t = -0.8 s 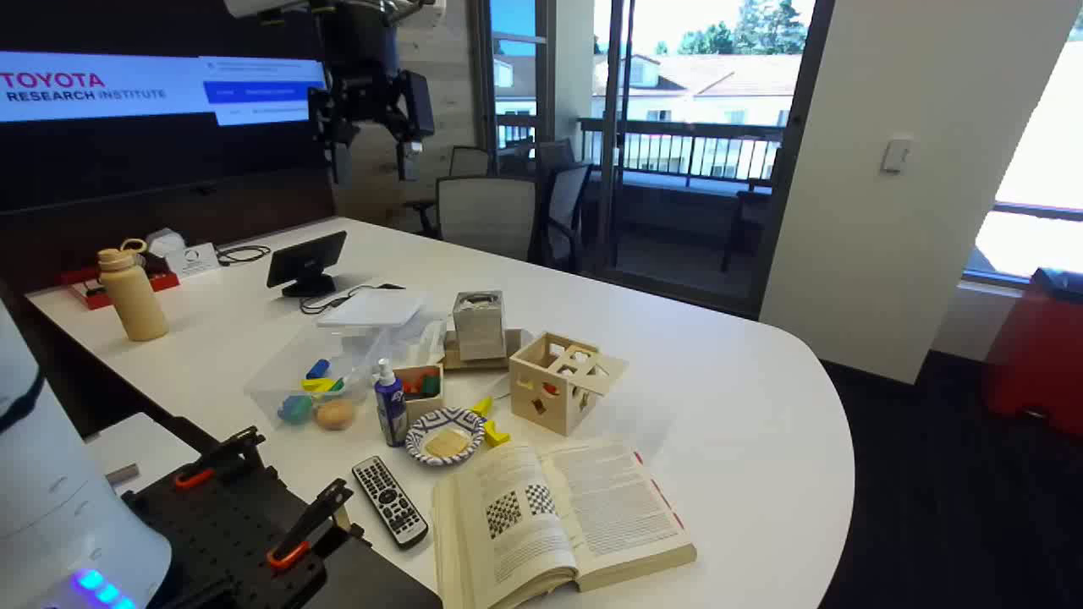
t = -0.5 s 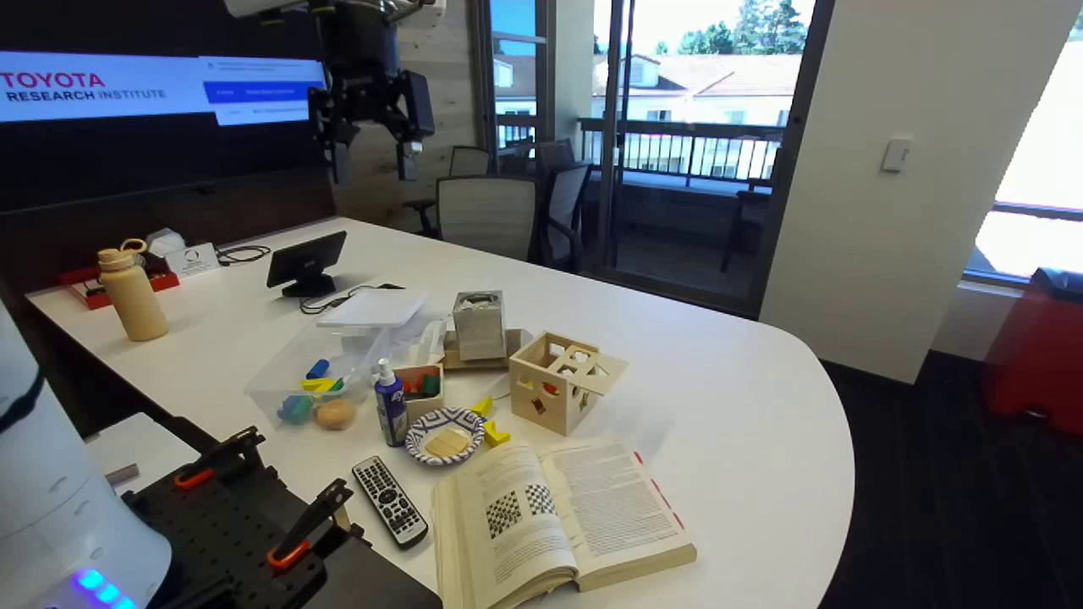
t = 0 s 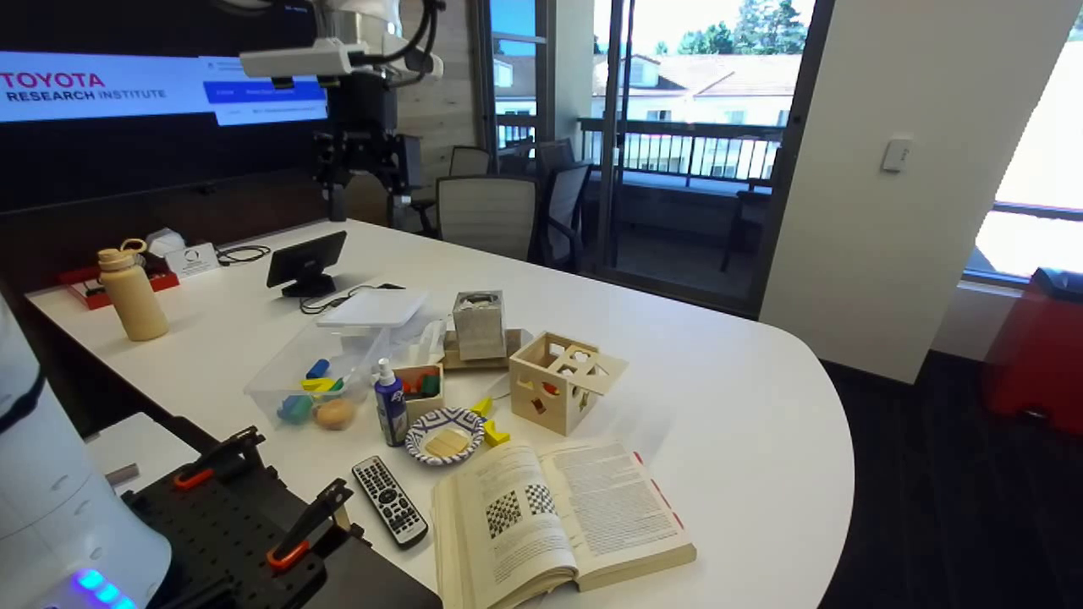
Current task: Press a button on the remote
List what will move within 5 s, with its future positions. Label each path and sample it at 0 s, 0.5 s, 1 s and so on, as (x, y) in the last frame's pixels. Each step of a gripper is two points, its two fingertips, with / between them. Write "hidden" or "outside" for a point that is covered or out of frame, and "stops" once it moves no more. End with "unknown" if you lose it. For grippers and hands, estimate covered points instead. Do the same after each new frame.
gripper: (397, 227)/(343, 221) (370, 330)/(327, 313) (384, 404)/(355, 381) (373, 439)/(364, 428) (383, 454)/(383, 454) (392, 470)/(392, 470) (385, 481)/(385, 481) (379, 489)/(379, 489) stops

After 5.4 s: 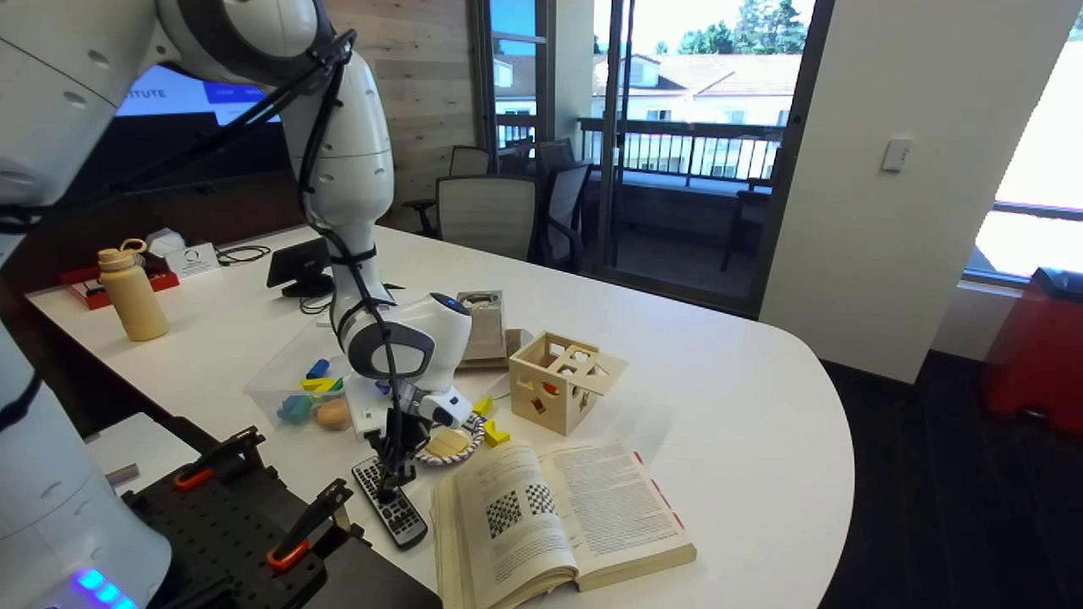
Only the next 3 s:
gripper: (385, 496)/(384, 495) (382, 494)/(382, 494) (381, 492)/(381, 492) (378, 489)/(378, 489) (378, 477)/(378, 477) (389, 443)/(385, 437) (413, 384)/(395, 368)

